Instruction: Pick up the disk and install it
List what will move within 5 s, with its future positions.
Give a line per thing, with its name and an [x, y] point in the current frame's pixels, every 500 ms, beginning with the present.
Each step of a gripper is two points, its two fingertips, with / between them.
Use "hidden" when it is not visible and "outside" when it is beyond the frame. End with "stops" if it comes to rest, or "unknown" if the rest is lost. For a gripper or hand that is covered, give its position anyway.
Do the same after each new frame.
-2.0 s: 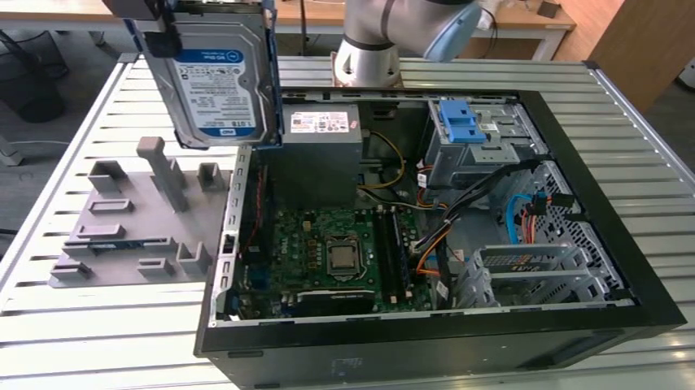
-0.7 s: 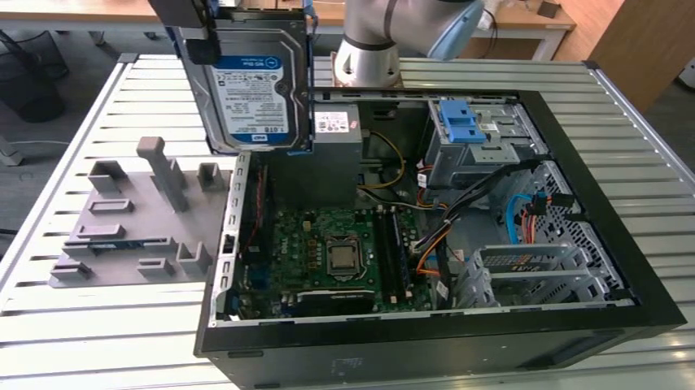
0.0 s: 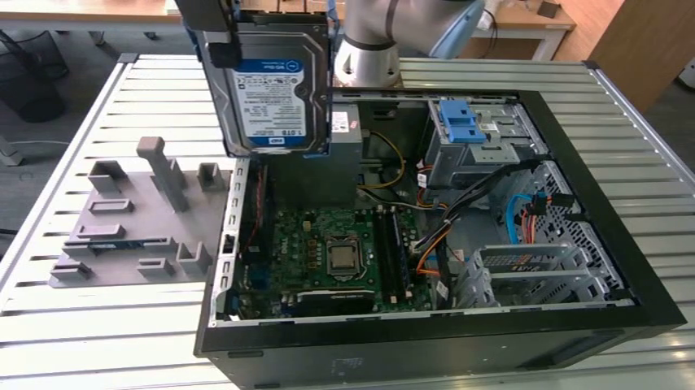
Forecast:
hard disk in blue caddy: [271, 90] [286, 91] [300, 92] [315, 93] [330, 94] [344, 95] [359, 95] [373, 95] [385, 95] [394, 95] [395, 95]
gripper: [234, 48]/[230, 66] [249, 50]/[245, 68] [263, 52]/[260, 70] [277, 53]/[275, 71] [293, 54]/[293, 72] [309, 54]/[309, 72] [324, 55]/[325, 72] [340, 55]/[341, 73] [353, 55]/[355, 73] [360, 55]/[363, 73] [361, 55]/[364, 73]

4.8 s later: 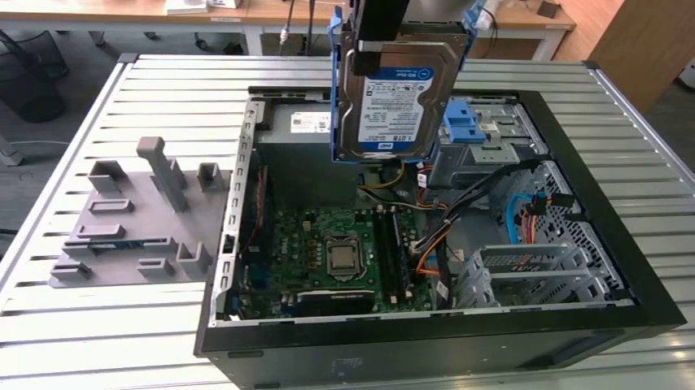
hard disk in blue caddy: [395, 95] [395, 95] [396, 97] [397, 102] [399, 107] [405, 111] [410, 114] [413, 119] [417, 124] [422, 127] [425, 131]
gripper: [361, 55]/[364, 73] [361, 55]/[364, 73] [362, 56]/[365, 74] [363, 60]/[365, 79] [364, 66]/[367, 85] [373, 69]/[376, 88] [376, 72]/[380, 91] [377, 77]/[381, 97] [381, 81]/[386, 101] [388, 82]/[393, 103] [389, 87]/[394, 108]

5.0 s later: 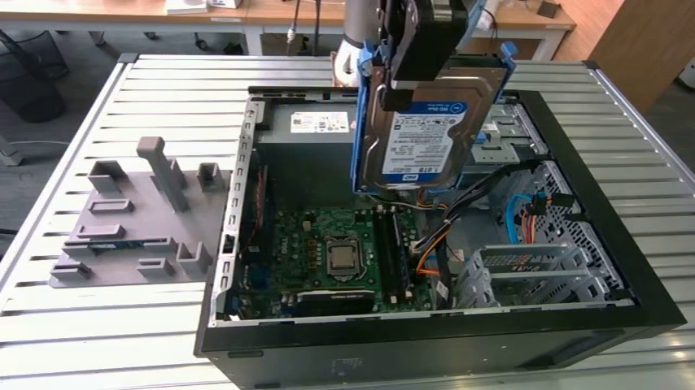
hard disk in blue caddy: [425, 131] [428, 143] [435, 151] [442, 156] [449, 162] [456, 168] [462, 173] [472, 180] [480, 188] [488, 196] [502, 197]
gripper: [389, 87]/[394, 108] [391, 97]/[397, 119] [394, 107]/[399, 130] [404, 112]/[410, 135] [414, 116]/[420, 140] [417, 125]/[424, 149] [427, 130]/[434, 155] [437, 134]/[445, 160] [440, 145]/[449, 172] [449, 153]/[458, 180] [469, 154]/[479, 182]

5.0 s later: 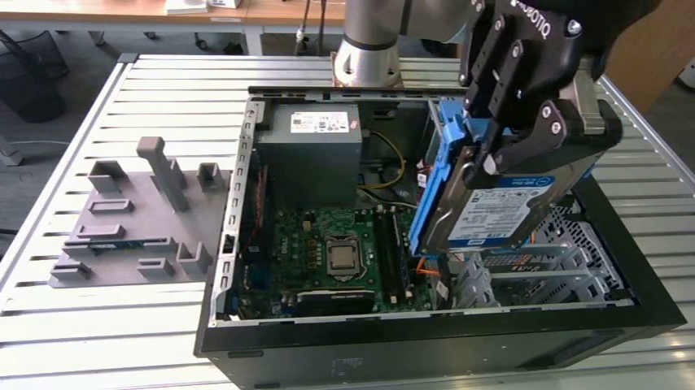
hard disk in blue caddy: [502, 197] [513, 199] [518, 202] [519, 205] [530, 206] [541, 207] [545, 208] [552, 208] [559, 209] [566, 210] [574, 211]
gripper: [469, 154]/[479, 182] [483, 156]/[494, 183] [484, 160]/[495, 187] [486, 163]/[497, 190] [498, 165]/[510, 192] [510, 166]/[523, 193] [513, 167]/[526, 194] [521, 167]/[534, 194] [530, 168]/[544, 195] [541, 169]/[555, 196] [549, 170]/[564, 197]

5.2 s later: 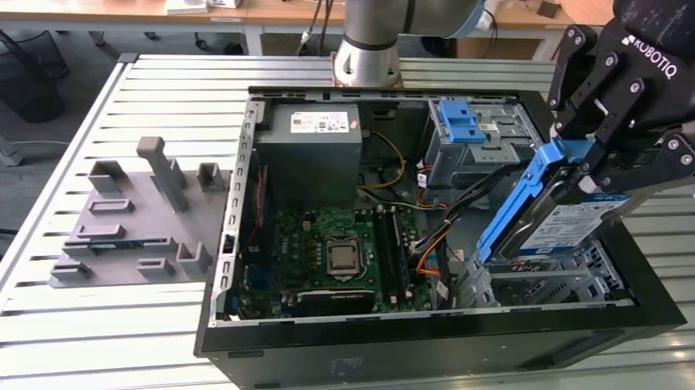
hard disk in blue caddy: [577, 211] [578, 213] [580, 216] [582, 218] [583, 220] [582, 222] [580, 224] [577, 226] [574, 228] [571, 231] [568, 233]
gripper: [549, 170]/[564, 197] [549, 171]/[564, 198] [554, 174]/[569, 201] [558, 176]/[573, 202] [557, 178]/[572, 204] [556, 180]/[571, 206] [554, 182]/[569, 208] [552, 185]/[566, 211] [550, 188]/[564, 214] [547, 192]/[561, 218] [545, 195]/[558, 221]

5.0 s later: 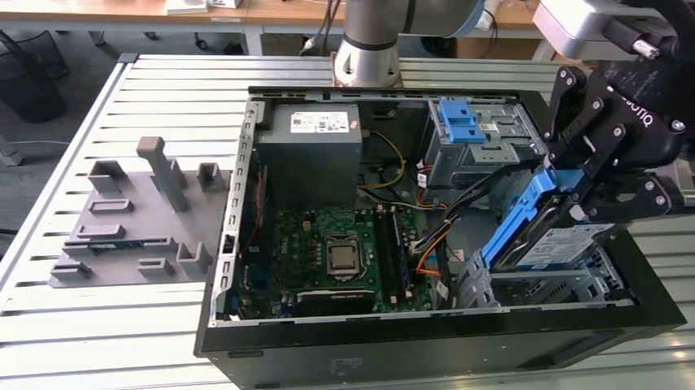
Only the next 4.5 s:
hard disk in blue caddy: [568, 233] [565, 236] [563, 239] [561, 241] [561, 241] [560, 242] [557, 244] [554, 247] [552, 249] [550, 252]
gripper: [545, 195]/[558, 221] [542, 198]/[555, 224] [540, 201]/[553, 227] [539, 203]/[551, 228] [539, 203]/[551, 228] [538, 204]/[550, 229] [536, 207]/[548, 232] [533, 210]/[545, 236] [531, 213]/[543, 238] [529, 216]/[541, 241]

